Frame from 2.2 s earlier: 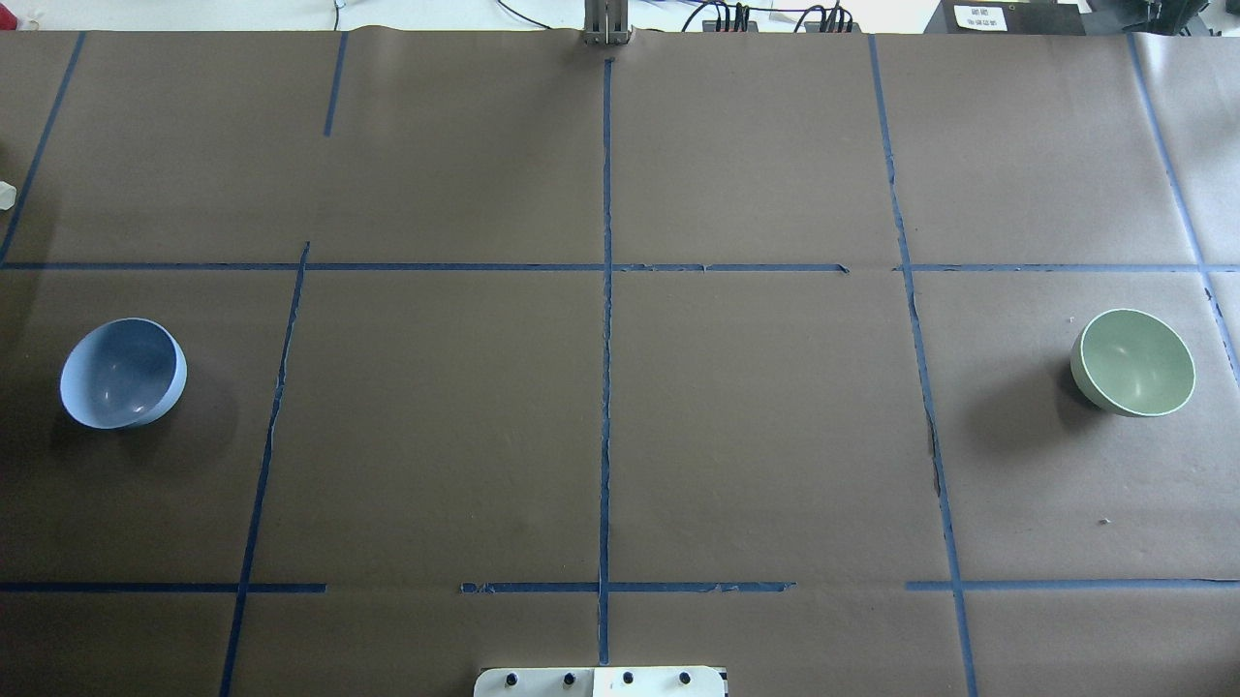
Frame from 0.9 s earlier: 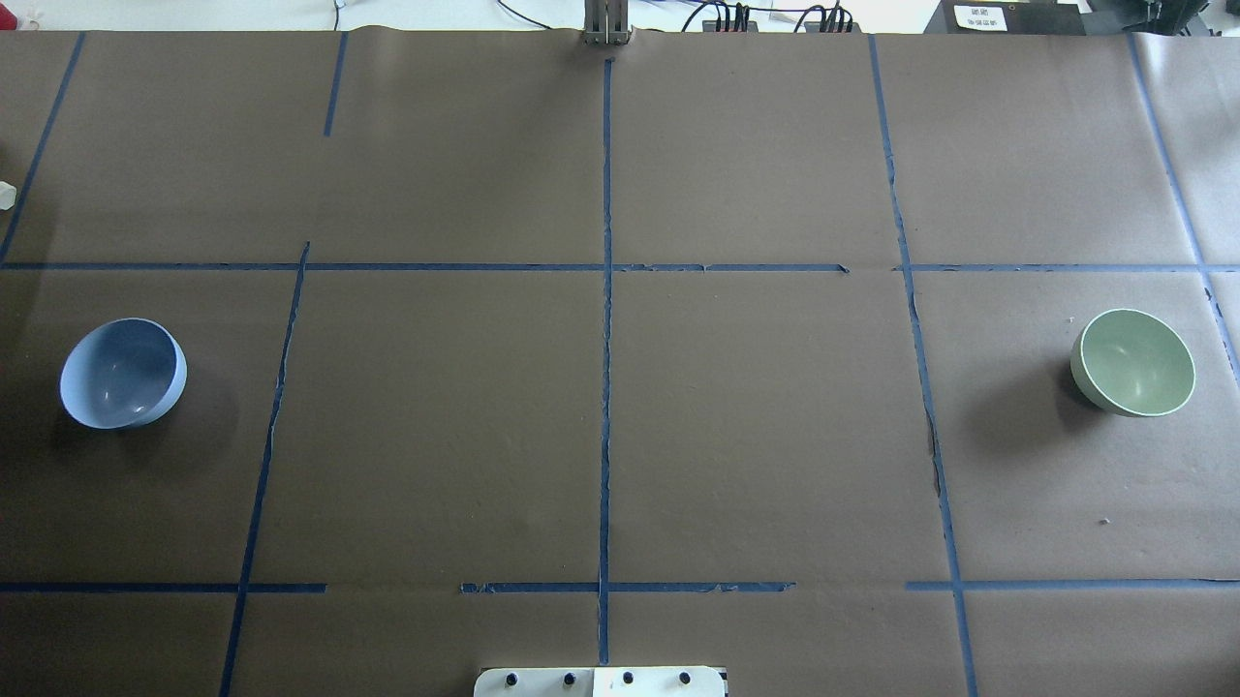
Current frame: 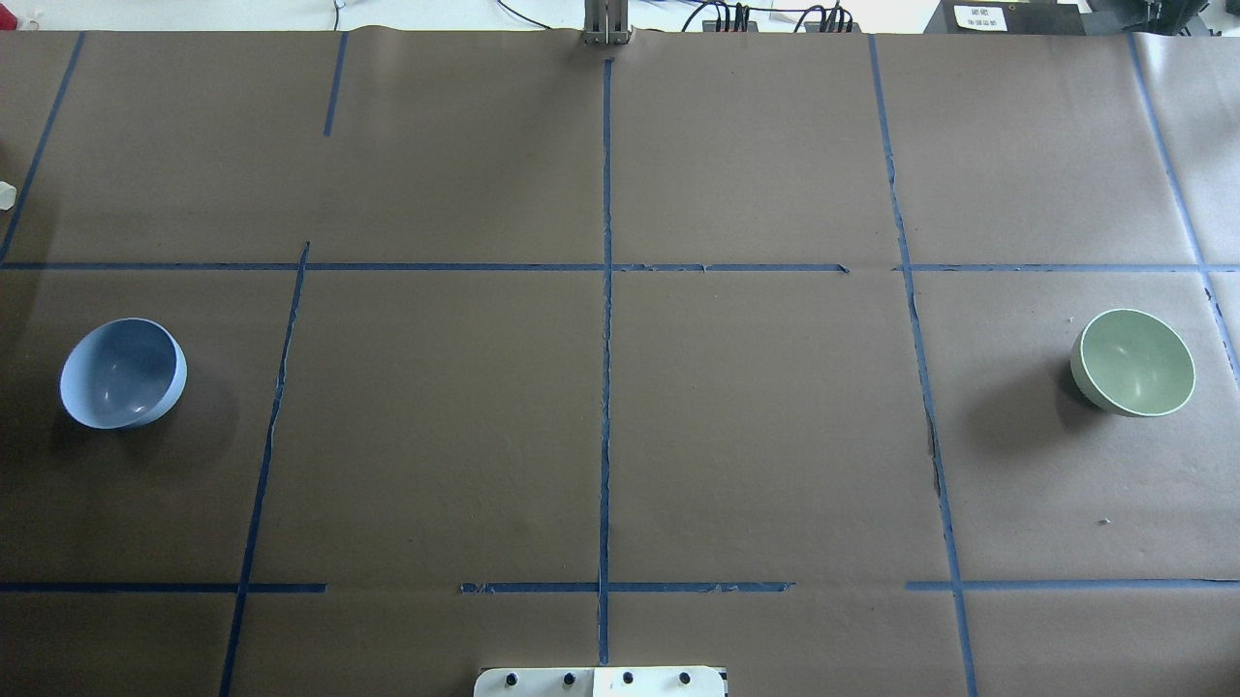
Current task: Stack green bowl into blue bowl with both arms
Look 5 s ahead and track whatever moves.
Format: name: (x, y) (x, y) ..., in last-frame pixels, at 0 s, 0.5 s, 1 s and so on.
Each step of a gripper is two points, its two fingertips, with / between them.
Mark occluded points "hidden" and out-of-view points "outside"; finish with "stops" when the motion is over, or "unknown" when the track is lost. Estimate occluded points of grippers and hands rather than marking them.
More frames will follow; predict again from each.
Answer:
blue bowl: (124, 374) (124, 374) (124, 374) (124, 374) (138, 369) (210, 343) (388, 314) (572, 367) (607, 381) stops
robot's left gripper: outside outside (10, 349)/(75, 338) (64, 381)/(116, 372) (93, 384)/(104, 382) (138, 362)/(142, 361) (349, 336)/(352, 335) (535, 397)/(538, 396) (554, 404)/(558, 403) (514, 385)/(555, 369) (397, 301)/(467, 264)

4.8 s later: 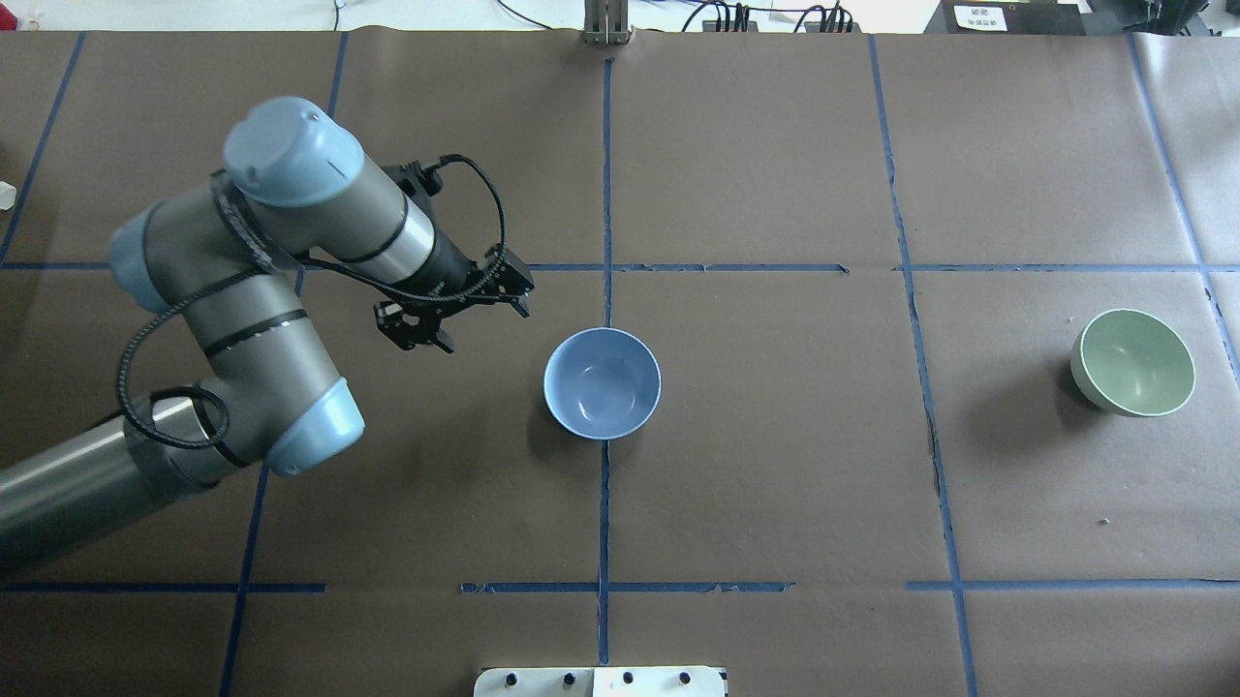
green bowl: (1133, 362) (1133, 362) (1133, 362) (1133, 362) (1133, 362) (1133, 362) (1126, 360) (980, 272) (769, 241) (630, 276) (605, 336)
robot's left gripper: (457, 344)/(519, 314) (339, 272)/(410, 233) (205, 257)/(284, 226) (117, 260)/(203, 233) (107, 266)/(194, 239) (107, 269)/(193, 242) (106, 272)/(193, 245) (84, 279)/(172, 253) (50, 250)/(142, 229) outside/(89, 220) outside/(71, 214)
robot's right gripper: outside outside (1232, 310)/outside (1172, 358)/(1231, 361) (1157, 374)/(1211, 376) (1155, 377)/(1182, 379) (1153, 372)/(1155, 372) (1015, 269)/(1017, 270) (802, 254)/(804, 255) (660, 315)/(663, 316) (647, 365)/(650, 366)

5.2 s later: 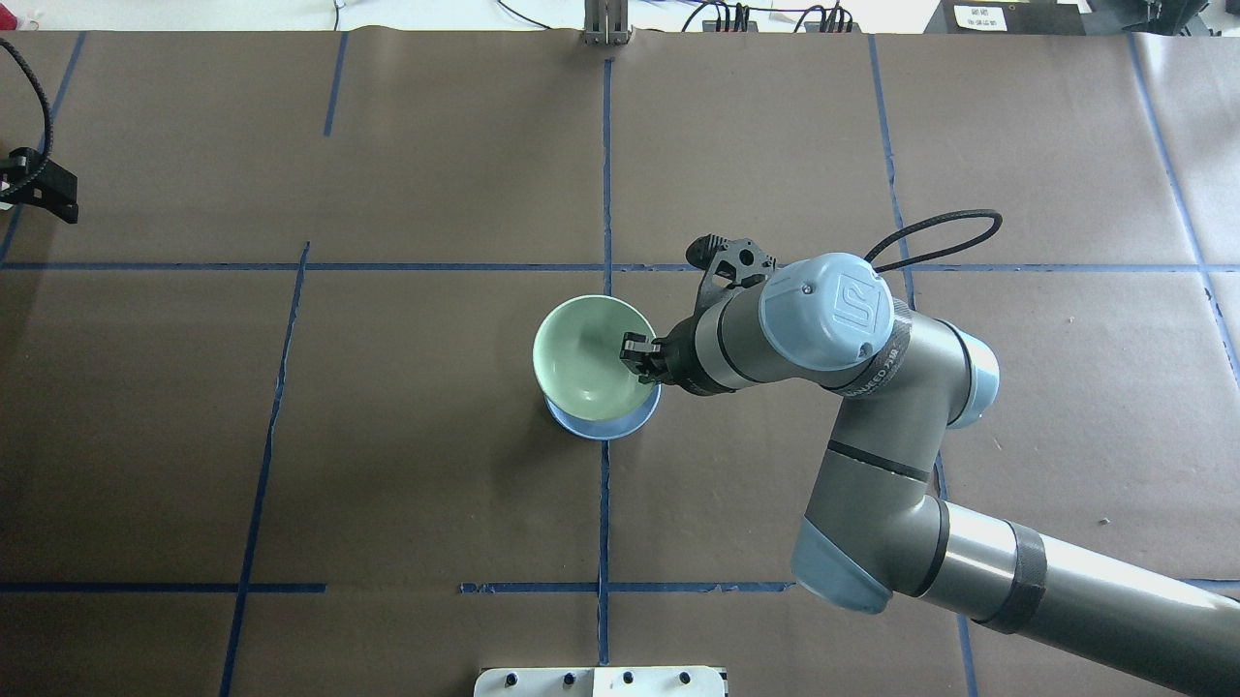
robot's left gripper: outside/(69, 214) outside/(69, 214) outside/(70, 216) outside/(43, 206) outside outside outside outside outside outside outside
robot's right gripper: (647, 375)/(650, 376) (643, 384)/(648, 385) (635, 347)/(683, 362) (711, 284)/(782, 301) (891, 236)/(965, 237) (1163, 230)/(1234, 215) outside outside outside stops

